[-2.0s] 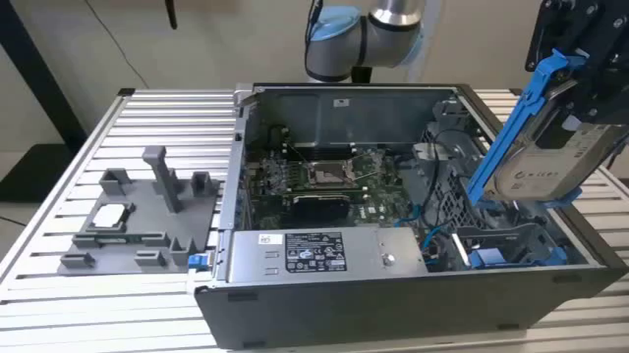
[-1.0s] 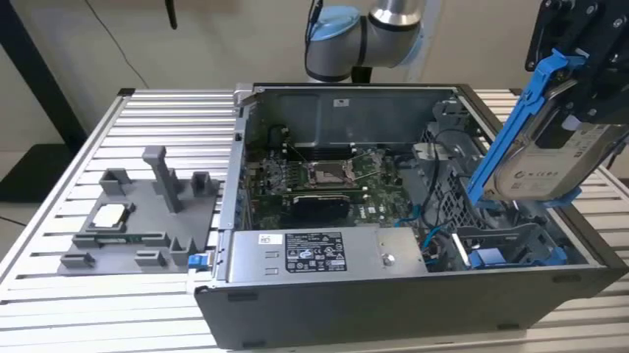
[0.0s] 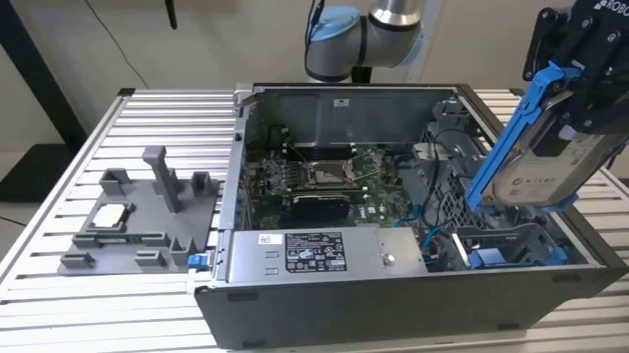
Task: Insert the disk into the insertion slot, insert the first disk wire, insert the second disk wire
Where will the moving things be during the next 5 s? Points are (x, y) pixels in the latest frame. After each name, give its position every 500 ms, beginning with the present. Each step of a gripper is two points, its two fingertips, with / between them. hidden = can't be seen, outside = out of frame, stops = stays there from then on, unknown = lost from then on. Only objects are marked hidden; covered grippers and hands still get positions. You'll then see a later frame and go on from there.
hard disk in blue caddy: (554, 143) (553, 149) (549, 158) (547, 165) (546, 172) (542, 180) (540, 185) (538, 190) (536, 193) (533, 198) (530, 203)
gripper: (529, 136)/(543, 152) (527, 143)/(541, 159) (524, 151)/(538, 166) (523, 158)/(536, 174) (522, 165)/(535, 181) (520, 171)/(532, 187) (517, 177)/(529, 193) (516, 182)/(528, 198) (514, 185)/(526, 201) (511, 190)/(522, 207) (507, 196)/(518, 212)

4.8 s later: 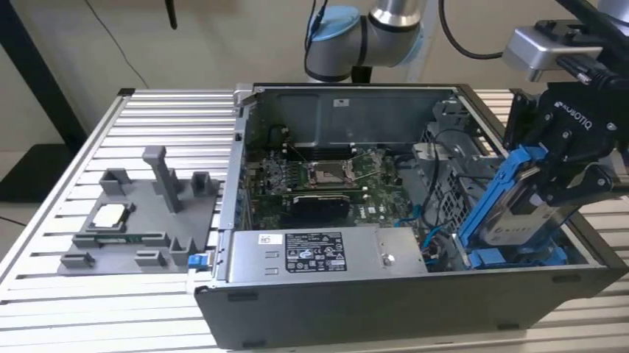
hard disk in blue caddy: (531, 201) (529, 206) (527, 209) (526, 211) (526, 212) (514, 227) (495, 253) stops
gripper: (508, 194)/(520, 210) (505, 199)/(516, 215) (501, 204)/(512, 220) (501, 205)/(512, 221) (501, 205)/(511, 222) (500, 205)/(512, 223) (498, 200)/(515, 226) (504, 190)/(522, 216) (509, 181)/(528, 207) stops

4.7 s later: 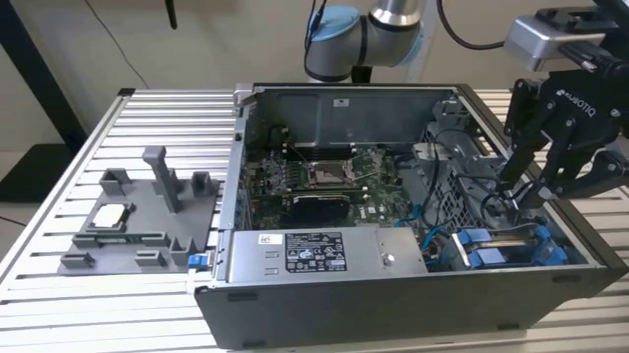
gripper: (509, 179)/(528, 204) (507, 178)/(526, 202) (503, 175)/(522, 199) (499, 173)/(518, 196) (496, 173)/(516, 196) (497, 175)/(511, 191) (501, 180)/(506, 186) stops

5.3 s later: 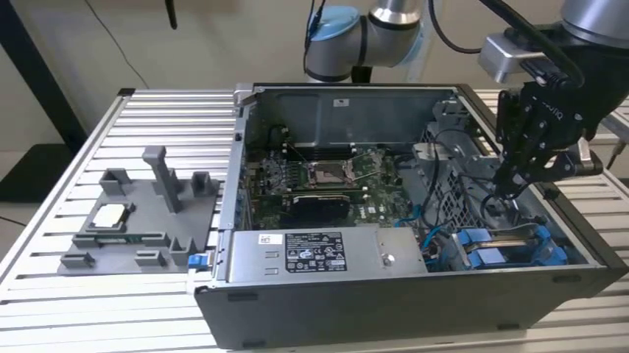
black disk wire: (486, 182) (486, 183) (486, 184) (486, 185) (489, 187) (491, 189) (494, 191) (495, 192) stops
gripper: (502, 184)/(506, 190) (502, 185)/(506, 191) (502, 189)/(506, 195) (504, 192)/(508, 198) (508, 197)/(512, 203) (513, 202)/(517, 208) (518, 207)/(522, 213) (521, 209)/(525, 216) stops

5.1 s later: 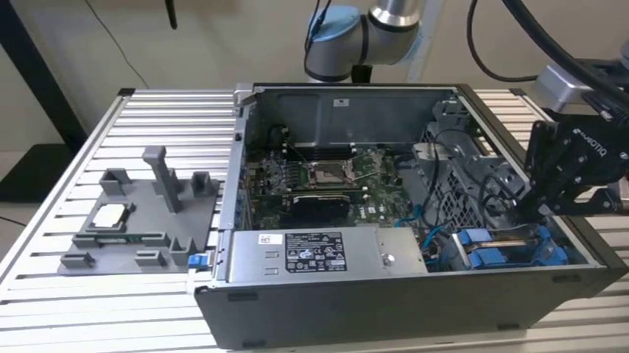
gripper: (524, 212)/(528, 219) (523, 214)/(527, 221) (520, 217)/(524, 223) (520, 218)/(524, 224) (520, 219)/(525, 225) (521, 220)/(525, 226) (520, 221)/(525, 228) stops

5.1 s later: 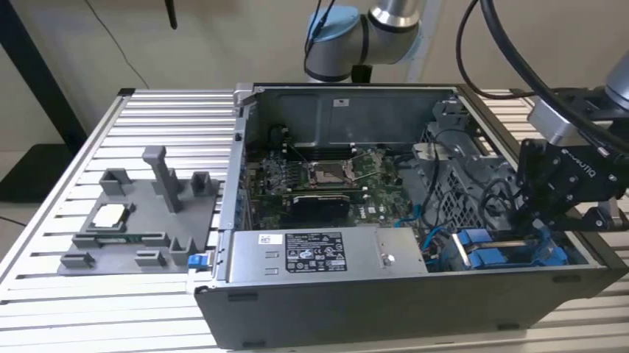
gripper: (518, 225)/(522, 232) (514, 225)/(522, 236) (516, 217)/(528, 233) (523, 207)/(535, 223) (531, 196)/(544, 212) stops

